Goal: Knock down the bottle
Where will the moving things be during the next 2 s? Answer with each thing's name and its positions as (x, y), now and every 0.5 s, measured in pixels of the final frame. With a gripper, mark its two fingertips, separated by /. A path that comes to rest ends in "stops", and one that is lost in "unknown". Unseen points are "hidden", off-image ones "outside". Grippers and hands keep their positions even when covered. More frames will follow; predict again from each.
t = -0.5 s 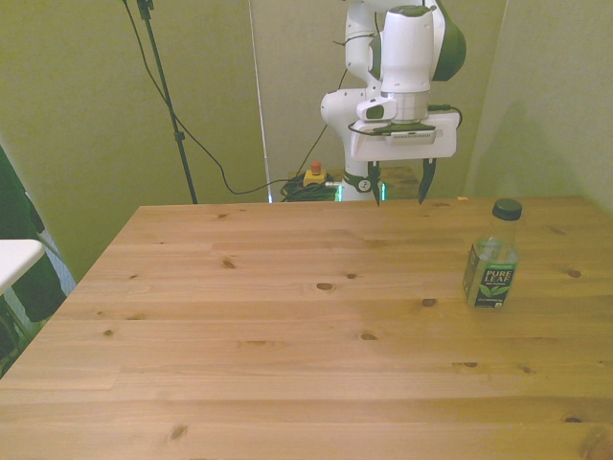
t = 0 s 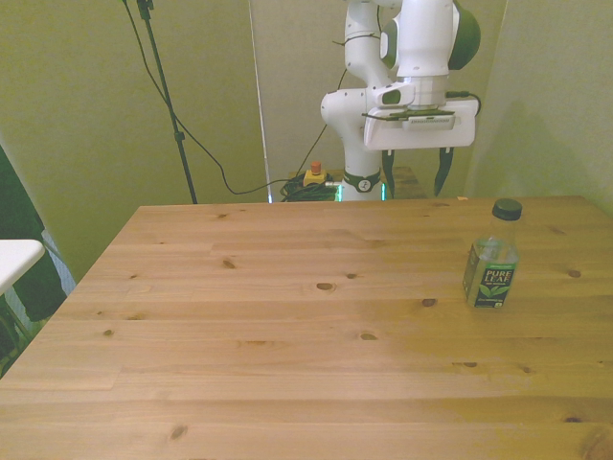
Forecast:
Pure Leaf plastic bottle: (492, 260) (492, 260) (492, 260) (500, 264) (538, 288)
robot gripper: (393, 197)/(436, 195) (430, 195)/(459, 195) (458, 204)/(472, 205) (488, 227)/(492, 228) (532, 278)/(536, 279)

